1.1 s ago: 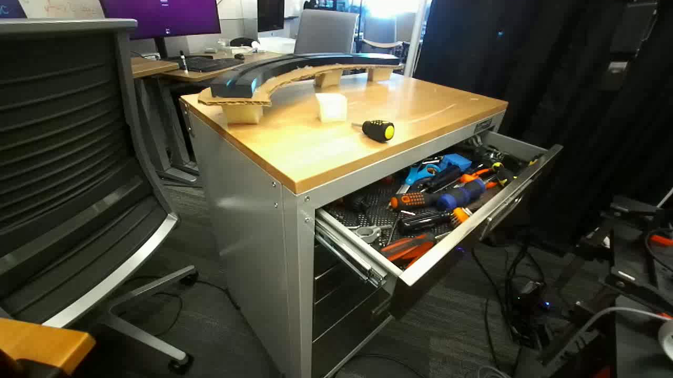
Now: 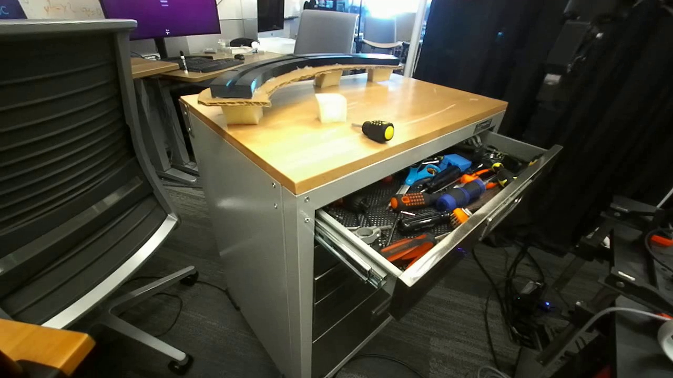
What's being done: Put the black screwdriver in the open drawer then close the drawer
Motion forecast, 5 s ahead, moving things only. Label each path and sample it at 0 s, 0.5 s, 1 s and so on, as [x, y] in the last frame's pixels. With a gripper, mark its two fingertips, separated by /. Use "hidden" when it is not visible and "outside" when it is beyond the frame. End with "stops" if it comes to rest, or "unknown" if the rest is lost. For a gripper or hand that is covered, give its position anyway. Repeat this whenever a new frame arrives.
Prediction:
black and yellow screwdriver: [375, 130] [375, 130] [375, 130] [387, 144] [423, 187] [415, 223] [415, 228] [418, 228] [413, 225] [390, 211] [366, 194]
metal tool drawer with black front: [439, 206] [439, 206] [439, 206] [439, 206] [439, 206] [439, 206] [440, 207] [444, 209] [439, 206] [415, 197] [395, 191]
gripper: [553, 101]/[541, 103] [445, 135]/[426, 138] [383, 134]/[360, 139] [367, 134]/[355, 139] [402, 192]/[398, 197] [418, 189]/[410, 202] [479, 206]/[468, 227] [505, 204]/[489, 224] [513, 225]/[501, 238] [466, 219]/[463, 222] [422, 200]/[420, 201]

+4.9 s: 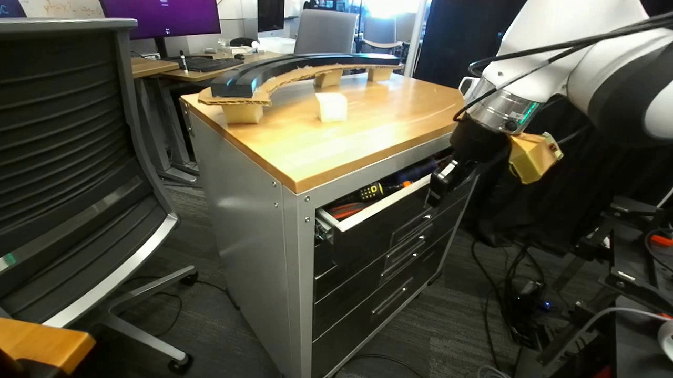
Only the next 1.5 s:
metal tool drawer with black front: [396, 191] [391, 189] [386, 187] [381, 185]
gripper: [433, 206]/[431, 206] [405, 191]/[402, 193] [426, 169]/[409, 181] [478, 125]/[458, 142]

